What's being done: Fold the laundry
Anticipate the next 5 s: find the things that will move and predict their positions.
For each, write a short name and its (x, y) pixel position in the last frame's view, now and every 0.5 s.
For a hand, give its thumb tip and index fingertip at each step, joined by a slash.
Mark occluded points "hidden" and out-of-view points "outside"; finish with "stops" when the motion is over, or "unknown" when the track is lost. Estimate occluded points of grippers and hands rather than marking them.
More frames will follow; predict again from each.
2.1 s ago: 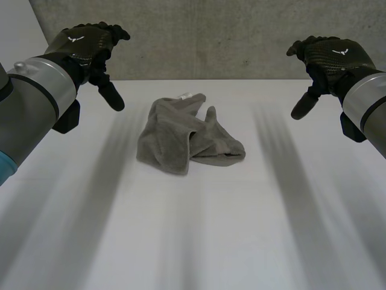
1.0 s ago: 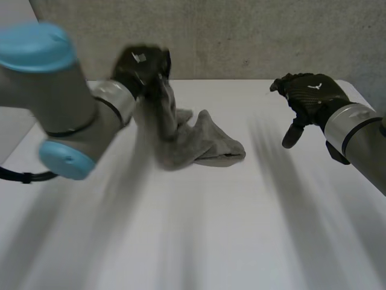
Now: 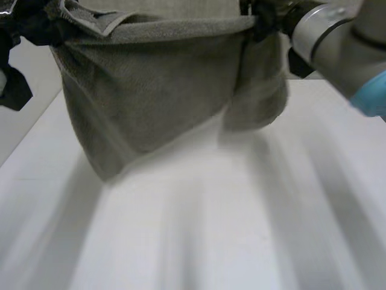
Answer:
gray towel: (163, 82) (214, 181) (223, 201) (221, 200) (213, 201) (209, 201) (209, 200) (210, 201) (216, 199) (216, 199) (197, 69)
left robot hand: (71, 33)/(77, 15) (119, 137)/(123, 118) (126, 160)/(130, 142) (125, 166)/(129, 148) (125, 166)/(129, 151) (125, 180)/(132, 140) (121, 214)/(139, 151) (127, 208)/(149, 161) (133, 213)/(150, 172) (131, 203)/(142, 182) outside
right robot hand: (256, 37)/(245, 18) (287, 167)/(250, 123) (281, 199)/(252, 156) (293, 196)/(276, 172) (289, 198)/(274, 176) (288, 203)/(271, 176) (290, 192)/(276, 179) (303, 200)/(285, 182) (332, 206)/(311, 182) (327, 204)/(307, 182) outside

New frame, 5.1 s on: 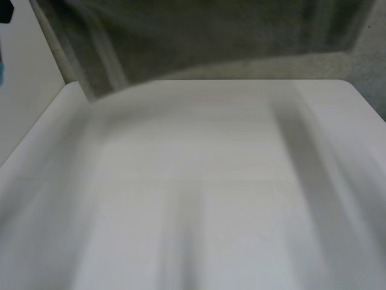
gray towel: (190, 24) (183, 106) (177, 149) (174, 151) (174, 151) (175, 149) (177, 147) (177, 144) (199, 108) (206, 157) (205, 154)
left robot hand: outside outside (79, 161)/(80, 128) (77, 180)/(91, 126) (70, 198)/(95, 152) (69, 193)/(88, 157) (65, 188)/(80, 162) (55, 185)/(69, 167) outside (62, 115)/(73, 101) (73, 140)/(83, 128)
right robot hand: outside outside (290, 189)/(268, 153) (293, 195)/(274, 150) (295, 192)/(280, 165) (302, 181)/(289, 163) (313, 174)/(301, 159) (322, 168)/(310, 155) outside (339, 108)/(321, 93) (326, 142)/(308, 128)

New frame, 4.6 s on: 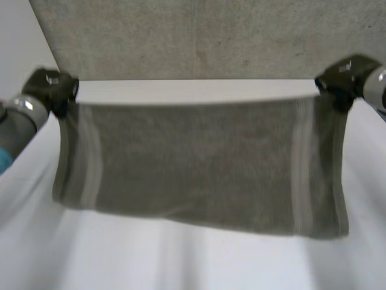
gray towel: (207, 164) (205, 153) (206, 149) (221, 170) (224, 164) (224, 160) (224, 157) (224, 157) (247, 161) (216, 161) (207, 161)
left robot hand: (62, 115)/(73, 101) (74, 144)/(84, 131) (80, 171)/(90, 159) (69, 177)/(82, 165) (89, 145)/(100, 129) (99, 141)/(113, 106) (106, 144)/(119, 94) (108, 155)/(117, 97) (107, 158)/(114, 97) (108, 160)/(116, 100) (119, 162)/(129, 102)
right robot hand: (339, 108)/(321, 93) (324, 147)/(306, 133) (325, 182)/(308, 171) (373, 191)/(357, 179) (350, 148)/(334, 129) (347, 145)/(332, 111) (344, 154)/(331, 117) (343, 180)/(332, 161) (377, 152)/(371, 136) (204, 161)/(196, 152) (222, 164)/(201, 129)

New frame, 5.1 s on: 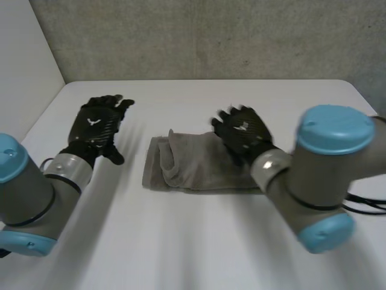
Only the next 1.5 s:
left robot hand: (121, 162)/(133, 102) (167, 174)/(185, 118) (159, 178)/(174, 125) (136, 135)/(147, 69)
right robot hand: (238, 163)/(213, 122) (268, 184)/(255, 160) (278, 191)/(265, 170) (194, 171)/(183, 156)

